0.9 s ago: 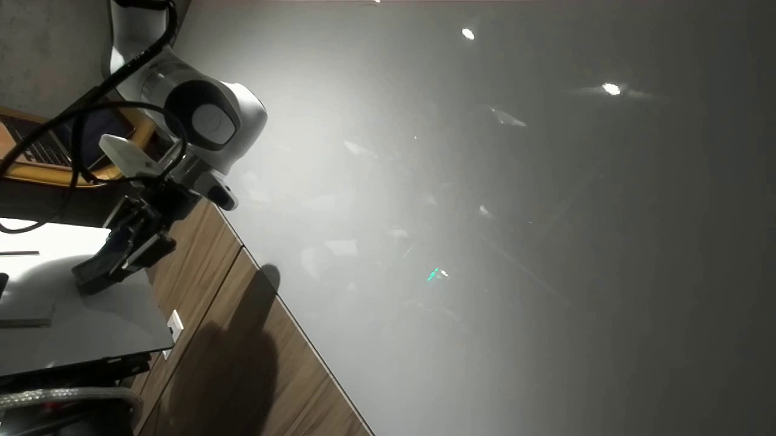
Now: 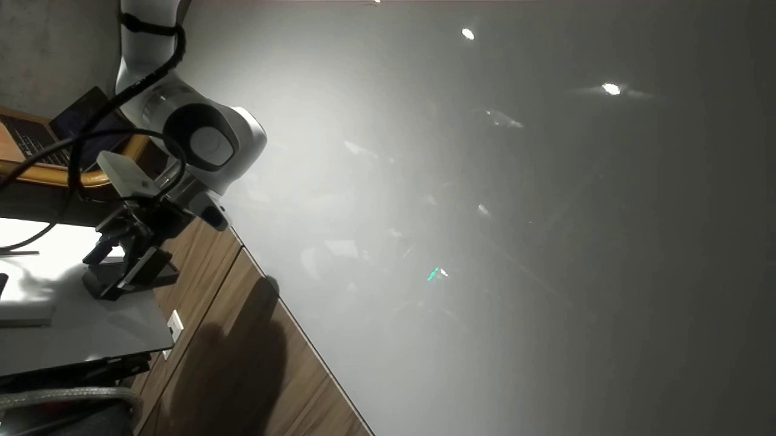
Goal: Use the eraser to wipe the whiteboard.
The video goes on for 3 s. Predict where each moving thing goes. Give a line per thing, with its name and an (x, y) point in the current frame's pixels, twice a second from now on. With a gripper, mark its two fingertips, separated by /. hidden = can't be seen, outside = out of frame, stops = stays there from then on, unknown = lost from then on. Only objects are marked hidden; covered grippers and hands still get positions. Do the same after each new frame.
gripper: (108, 299)/(90, 267) (109, 300)/(91, 268) (92, 290)/(71, 259) (108, 289)/(86, 259) (155, 241)/(132, 216) (216, 186)/(192, 165) (215, 168)/(190, 148)

